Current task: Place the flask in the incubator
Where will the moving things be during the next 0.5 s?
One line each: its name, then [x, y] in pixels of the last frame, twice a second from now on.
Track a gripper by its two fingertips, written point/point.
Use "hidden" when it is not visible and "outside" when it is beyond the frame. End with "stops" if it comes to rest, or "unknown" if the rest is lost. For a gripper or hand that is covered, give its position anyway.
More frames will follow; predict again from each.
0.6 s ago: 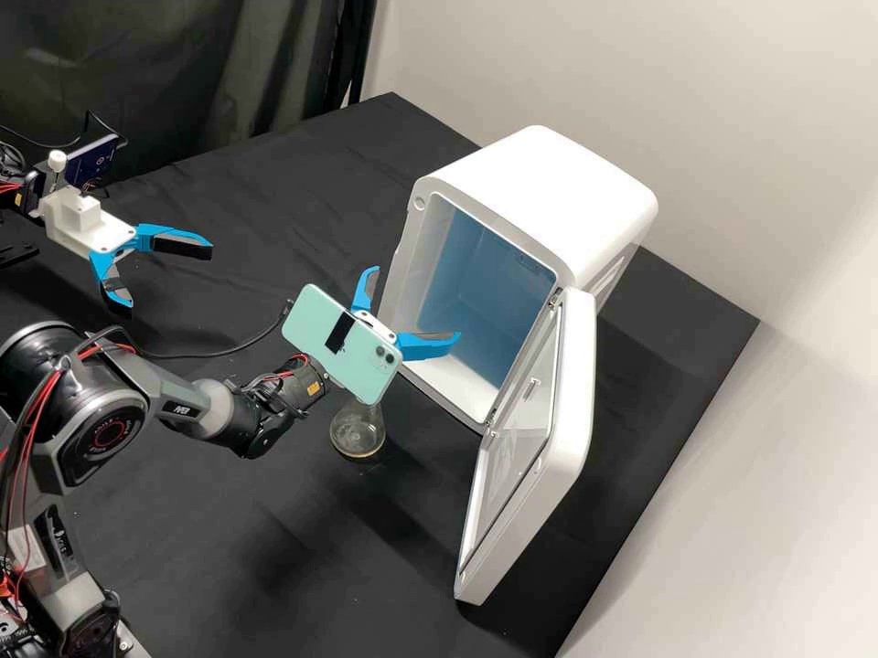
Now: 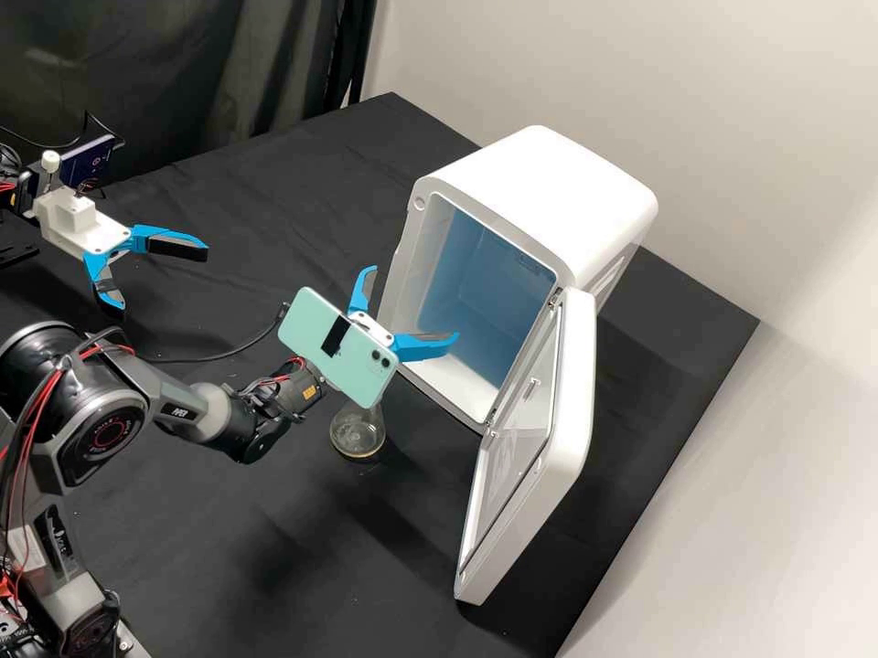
right gripper: [376, 267]/[458, 334] [362, 297]/[446, 367]

